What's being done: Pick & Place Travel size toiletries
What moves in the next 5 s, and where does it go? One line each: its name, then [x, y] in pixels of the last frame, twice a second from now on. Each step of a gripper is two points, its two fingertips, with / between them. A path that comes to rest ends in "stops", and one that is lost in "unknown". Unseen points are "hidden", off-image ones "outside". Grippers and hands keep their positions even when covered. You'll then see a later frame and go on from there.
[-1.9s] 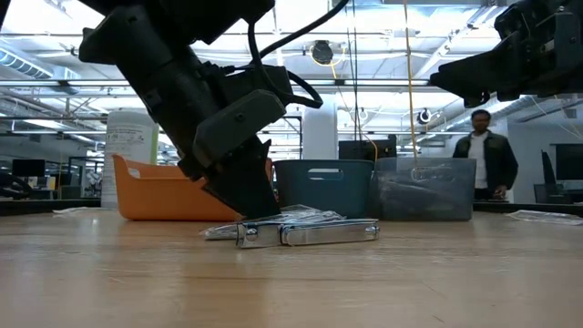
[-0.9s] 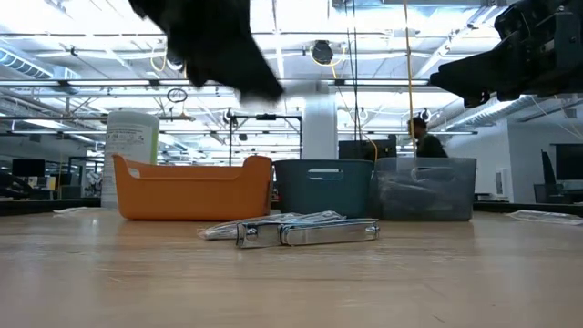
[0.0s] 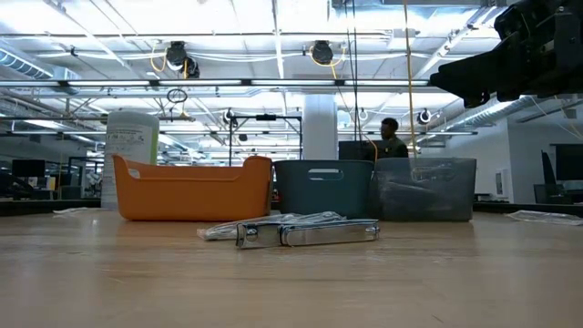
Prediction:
clear packet of cotton swabs: hidden [213, 12] [199, 65] [181, 140] [181, 163] hidden hidden hidden hidden hidden hidden
robot's left gripper: outside [235, 5]/[234, 1] [205, 70]/[205, 68] [190, 145]/[192, 143] [187, 165]/[191, 162] [190, 162]/[199, 153] [224, 58]/[222, 37] [254, 77]/[258, 61] [252, 200]/[264, 196] [259, 204]/[269, 208] [261, 209]/[268, 214]

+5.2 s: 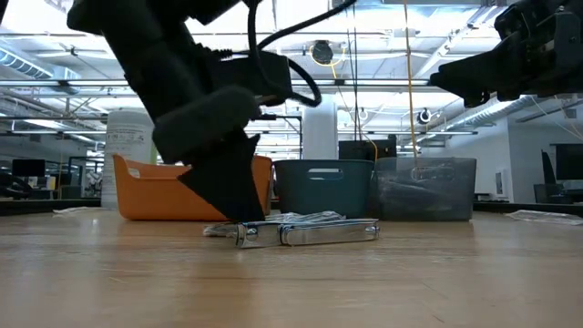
clear packet of cotton swabs: [252, 226] [252, 226] [252, 226] [253, 226] [257, 227] [255, 226] [253, 143] [243, 86] [219, 100] [197, 121] [182, 159]
robot's left gripper: [261, 218]/[269, 225] [264, 230]/[271, 238] [263, 232]/[270, 240] [263, 234]/[269, 240] [263, 240]/[264, 242] [267, 239]/[268, 240] [278, 148]/[279, 148] [269, 39]/[269, 36] [256, 77]/[256, 75] [207, 128]/[209, 127] [196, 158]/[198, 156]

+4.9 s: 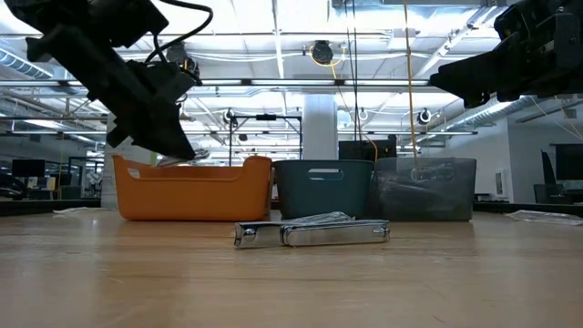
clear packet of cotton swabs: [311, 223] [311, 223] [311, 223] [311, 223] [311, 223] [311, 223] [311, 223] [311, 223] [274, 224] [260, 224] [260, 224]
robot's left gripper: [196, 158]/[198, 157] [195, 158]/[200, 156] [194, 159]/[200, 155] [191, 160]/[203, 154] [241, 82]/[245, 59] [282, 5]/outside [332, 129]/[346, 119] [322, 207]/[337, 209] [279, 225]/[292, 231] [264, 233]/[282, 237] [264, 234]/[281, 238]

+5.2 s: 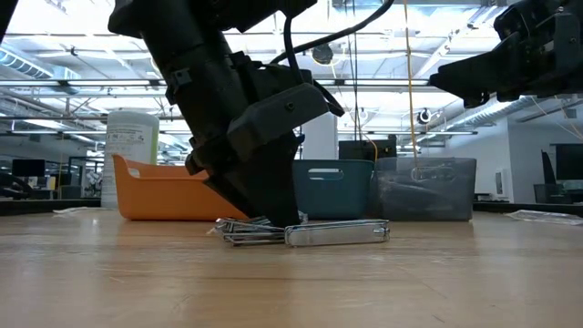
clear packet of cotton swabs: [260, 224] [254, 223] [244, 218] [228, 211] hidden [172, 59] [188, 116] [185, 150] [184, 169] hidden hidden
orange plastic bin: [193, 190] [193, 190] [193, 190] [193, 190] [193, 190] [193, 190] [193, 190] [193, 190] [195, 190] [201, 190] [207, 190]
teal plastic bin: [323, 189] [323, 189] [323, 189] [323, 189] [323, 189] [323, 189] [323, 189] [323, 189] [325, 189] [330, 189] [335, 189]
translucent grey bin: [423, 189] [423, 189] [423, 189] [423, 189] [423, 189] [423, 189] [423, 189] [423, 189] [425, 189] [431, 189] [437, 189]
robot's left gripper: [263, 235]/[281, 238] [269, 237]/[272, 237] [269, 237]/[273, 237] [285, 117]/[288, 115] outside [216, 56]/[216, 51] [209, 138]/[213, 134] [207, 168]/[212, 164] [206, 168]/[212, 164] [203, 172]/[216, 162] [237, 81]/[235, 45]

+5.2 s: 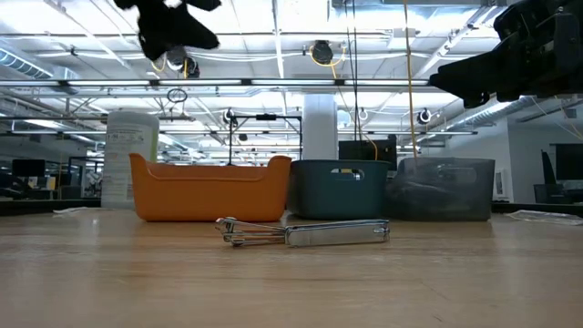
silver nail clipper: [257, 233] [257, 233] [257, 233] [257, 233] [259, 231] [259, 231] [239, 135] [219, 142] [200, 150] [184, 156] hidden
robot's left gripper: [226, 43]/[225, 7] [261, 75]/[265, 41] [260, 211]/[272, 217] [257, 230]/[265, 240] [260, 237]/[263, 238] [261, 237]/[262, 239] [249, 141]/[249, 141] [253, 67]/[252, 63] [199, 122]/[201, 119] [190, 160]/[196, 157] [190, 160]/[197, 157]

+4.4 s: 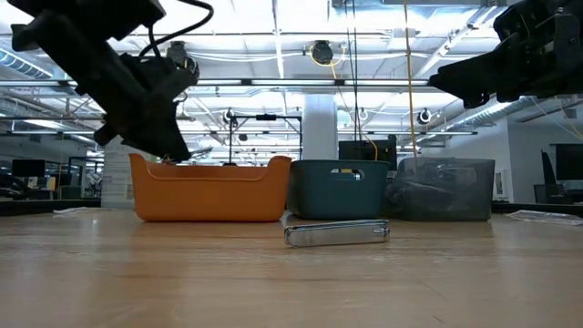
silver nail clipper: [337, 233] [337, 233] [337, 233] [337, 233] [337, 233] [337, 233] [337, 233] [337, 233] [341, 233] [342, 219] [337, 154]
robot's left gripper: [190, 159]/[194, 157] [190, 160]/[197, 157] [247, 80]/[249, 68] [256, 13]/outside outside [354, 150]/[377, 141] [347, 222]/[369, 229] [348, 235]/[363, 238] [352, 238]/[357, 239] [353, 239]/[356, 239] [352, 232]/[353, 232]

